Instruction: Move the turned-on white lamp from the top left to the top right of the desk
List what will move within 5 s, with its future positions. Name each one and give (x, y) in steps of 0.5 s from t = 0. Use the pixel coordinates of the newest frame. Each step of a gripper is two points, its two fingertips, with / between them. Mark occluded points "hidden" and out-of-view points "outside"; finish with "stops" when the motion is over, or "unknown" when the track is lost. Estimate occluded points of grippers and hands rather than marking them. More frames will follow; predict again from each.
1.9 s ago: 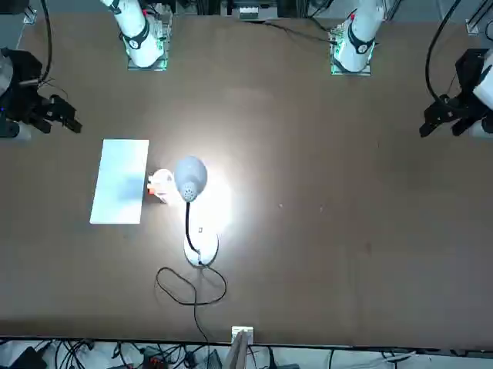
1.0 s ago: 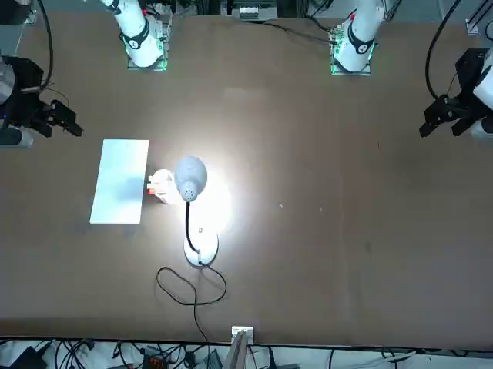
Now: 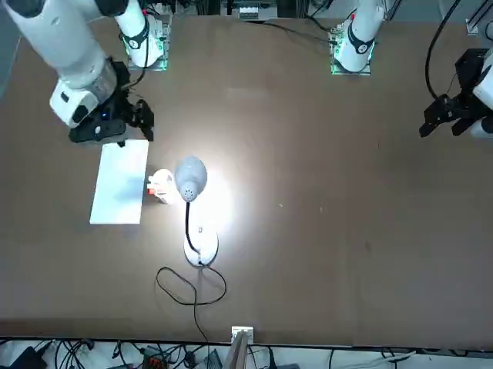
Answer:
white gooseneck desk lamp: (196, 211) (196, 211) (196, 211) (196, 211) (196, 211) (196, 211) (196, 211) (196, 211) (195, 212) (170, 220) (114, 234)
left gripper: (122, 145)/(151, 140) (153, 145)/(180, 141) (167, 164)/(195, 163) (172, 173)/(200, 171) (175, 182)/(203, 179) (175, 190)/(203, 187) (176, 198)/(203, 194) (177, 201)/(201, 198) (176, 203)/(200, 201) (141, 215)/(165, 220) (72, 232)/(94, 244)

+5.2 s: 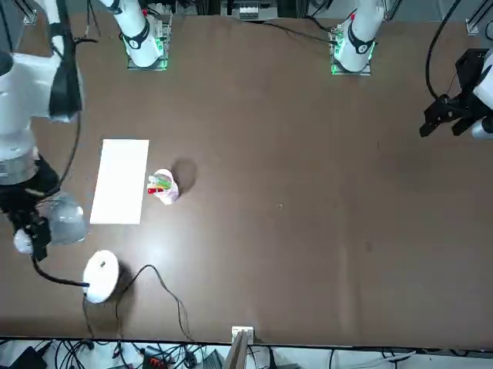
white gooseneck desk lamp: (71, 244) (29, 231) (28, 211) (32, 208) (36, 213) (41, 212) (46, 210) (48, 209) stops
left gripper: (21, 242)/(40, 258) outside outside (0, 214)/(0, 224) (0, 218)/(2, 228) (3, 215)/(9, 226) (7, 212)/(15, 224) (9, 210)/(18, 222) (10, 208)/(20, 221) (11, 206)/(22, 222) (6, 203)/(16, 224)

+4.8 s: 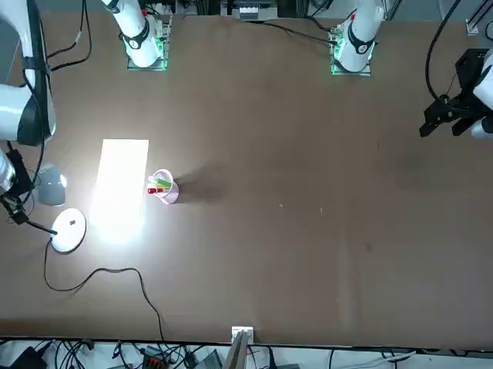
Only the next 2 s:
left gripper: (11, 204)/(22, 223) (2, 201)/(10, 226) (0, 196)/(4, 219) (4, 183)/(27, 188) (12, 131)/(40, 134)

